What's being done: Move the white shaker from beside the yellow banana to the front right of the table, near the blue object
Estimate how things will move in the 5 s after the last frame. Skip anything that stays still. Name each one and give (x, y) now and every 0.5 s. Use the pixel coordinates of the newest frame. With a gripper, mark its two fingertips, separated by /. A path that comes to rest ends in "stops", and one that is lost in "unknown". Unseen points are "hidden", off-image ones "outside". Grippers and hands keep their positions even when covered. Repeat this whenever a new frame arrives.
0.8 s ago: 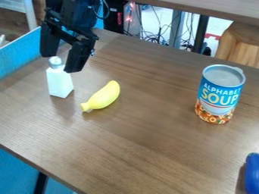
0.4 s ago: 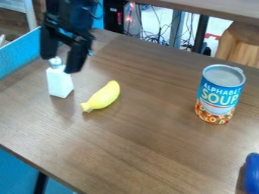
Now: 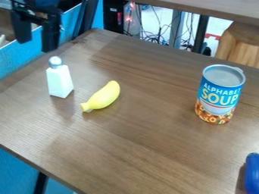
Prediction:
white salt shaker: (59, 79) (59, 79) (59, 79) (59, 79) (58, 73) (57, 58) (77, 56) (124, 120) (162, 167) (180, 166) (185, 164)
black robot gripper: (24, 41)/(49, 50) (41, 47)/(64, 51) (53, 54)/(76, 61) (45, 59)/(68, 69) (39, 58)/(61, 68) (38, 46)/(57, 56) (55, 47)/(70, 57) (105, 103)/(116, 121) (145, 146)/(153, 171) (166, 145)/(173, 168) (166, 141)/(175, 171)

